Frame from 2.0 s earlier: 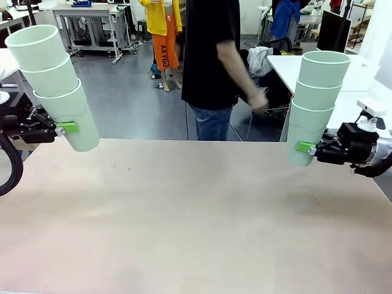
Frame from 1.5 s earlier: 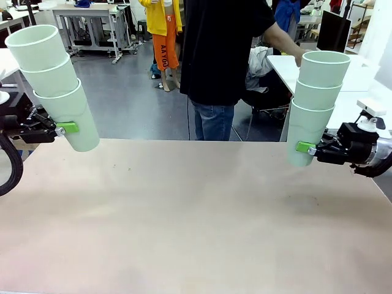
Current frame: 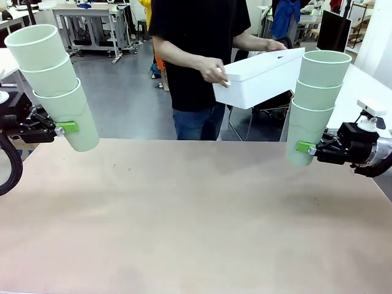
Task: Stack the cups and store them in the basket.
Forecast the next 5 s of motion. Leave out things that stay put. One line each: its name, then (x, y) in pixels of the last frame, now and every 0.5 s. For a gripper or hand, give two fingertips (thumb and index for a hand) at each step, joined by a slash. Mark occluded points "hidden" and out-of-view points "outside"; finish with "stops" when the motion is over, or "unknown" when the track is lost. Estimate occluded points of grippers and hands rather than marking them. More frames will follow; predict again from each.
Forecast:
stack of green cups: (57, 86) (57, 86) (57, 86) (57, 86) (57, 86) (57, 86) (57, 86) (57, 85) (82, 74) (131, 73) (166, 105)
white plastic basket: (260, 77) (230, 91) (208, 103) (194, 125) (195, 127) (196, 130) (198, 135) (200, 138) stops
hand on the left: (224, 72)/(227, 81) (178, 70)/(176, 75) (154, 75)/(154, 83) (136, 99)/(138, 108) (136, 101)/(139, 110) (135, 103)/(139, 112) (133, 119)/(139, 127) (133, 131)/(140, 137) stops
hand on the right: (281, 48)/(286, 51) (265, 64)/(271, 66) (260, 78)/(258, 88) (253, 99)/(250, 110) (254, 101)/(251, 112) (255, 103)/(252, 115) (255, 94)/(253, 106) (254, 88)/(252, 101) (253, 87)/(251, 100) stops
robot's left gripper: (78, 126)/(86, 105) (78, 126)/(86, 105) (78, 126)/(86, 105) (78, 126)/(86, 105) (78, 126)/(86, 105) (78, 126)/(86, 105) (78, 126)/(86, 105) (78, 126)/(86, 105) (88, 109)/(95, 88) (139, 118)/(145, 99) (157, 137)/(162, 117)

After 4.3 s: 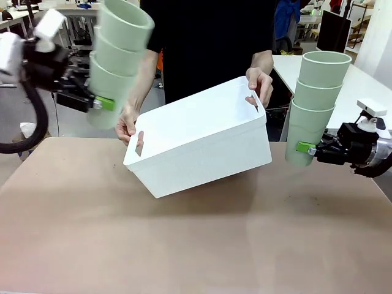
stack of green cups: (117, 61) (152, 92) (181, 120) (186, 131) (190, 144) (190, 161) (187, 165) (185, 165) (183, 160) hidden hidden
white plastic basket: (200, 138) (199, 138) (198, 139) (197, 139) (196, 141) (197, 146) (195, 146) (192, 147) (184, 141) (181, 137) (182, 136)
hand on the left: (132, 132)/(140, 137) (132, 133)/(139, 138) (131, 133)/(138, 138) (130, 134)/(138, 138) (129, 136)/(138, 140) (131, 142)/(139, 145) (129, 139)/(137, 143) (125, 124)/(130, 129) (122, 98)/(126, 107) (124, 86)/(127, 95) (126, 82)/(129, 92)
hand on the right: (252, 87)/(251, 100) (251, 88)/(250, 101) (250, 90)/(249, 102) (249, 91)/(248, 103) (248, 94)/(247, 106) (248, 103)/(246, 114) (248, 102)/(246, 112) (254, 116)/(250, 126) (253, 126)/(247, 136) (253, 131)/(246, 140) (254, 133)/(246, 142)
robot's left gripper: (119, 108)/(126, 88) (152, 131)/(159, 111) (168, 144)/(170, 125) (179, 155)/(178, 137) (182, 162)/(181, 144) (183, 161)/(182, 142) (174, 135)/(171, 117) (125, 89)/(129, 77) (55, 92)/(71, 80) (55, 97)/(71, 84) (55, 97)/(70, 84)

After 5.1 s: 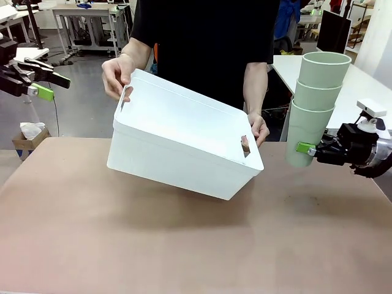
stack of green cups: (314, 106) (274, 79) (234, 62) (202, 83) (194, 102) (189, 116) (189, 126) (190, 130) (194, 134) (197, 136) (200, 134)
white plastic basket: (182, 136) (183, 136) (184, 135) (184, 134) (185, 133) (184, 132) (184, 132) (184, 134) (185, 135) (188, 135) (190, 133)
hand on the left: (126, 81)/(129, 91) (128, 80)/(131, 90) (129, 79)/(132, 89) (130, 78)/(133, 88) (131, 78)/(134, 88) (130, 79)/(133, 88) (129, 81)/(133, 90) (129, 84)/(133, 93) (129, 87)/(132, 96) (128, 88)/(131, 97) (128, 91)/(132, 100)
hand on the right: (254, 134)/(246, 142) (255, 134)/(245, 143) (255, 135)/(244, 144) (256, 134)/(246, 143) (256, 133)/(246, 142) (255, 132)/(245, 141) (256, 132)/(245, 141) (255, 134)/(245, 142) (256, 132)/(247, 141) (259, 127)/(250, 135) (259, 117)/(253, 128)
robot's right gripper: (289, 133)/(296, 145) (281, 115)/(287, 126) (231, 93)/(232, 104) (215, 111)/(214, 123) (209, 119)/(206, 133) (205, 131)/(202, 145) (205, 138)/(202, 153) (206, 138)/(203, 154) (209, 125)/(205, 143) (222, 95)/(216, 111) (266, 62)/(262, 74)

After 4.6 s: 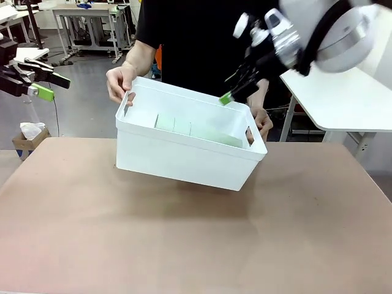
stack of green cups: (197, 136) (201, 134) (204, 132) (206, 130) (208, 126) (219, 116) (244, 103) hidden hidden hidden hidden
white plastic basket: (188, 135) (190, 132) (193, 130) (195, 129) (199, 124) (216, 113) (245, 100) (277, 75) (306, 62) (317, 59) (324, 62)
hand on the left: (127, 88)/(131, 97) (128, 92)/(132, 100) (128, 95)/(133, 104) (129, 97)/(135, 105) (132, 92)/(138, 101) (150, 85)/(154, 93) (188, 80)/(191, 88) (251, 64)/(255, 69) (300, 55)/(303, 59) (327, 53)/(331, 57) (335, 54)/(340, 59)
hand on the right: (259, 126)/(251, 134) (259, 114)/(254, 126) (259, 103)/(257, 118) (260, 98)/(259, 113) (262, 95)/(261, 110) (269, 83)/(268, 97) (282, 68)/(284, 81) (297, 44)/(300, 55) (299, 35)/(303, 44) (303, 34)/(306, 42) (310, 39)/(313, 46)
robot's right gripper: (228, 86)/(222, 102) (276, 62)/(272, 73) (302, 74)/(301, 81) (298, 72)/(297, 80) stops

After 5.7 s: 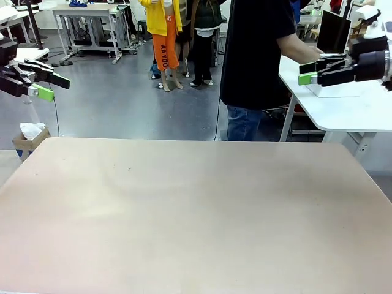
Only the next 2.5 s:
hand on the left: (336, 66)/(342, 71) (328, 71)/(334, 76) stops
hand on the right: (321, 53)/(322, 58) (317, 54)/(316, 59) stops

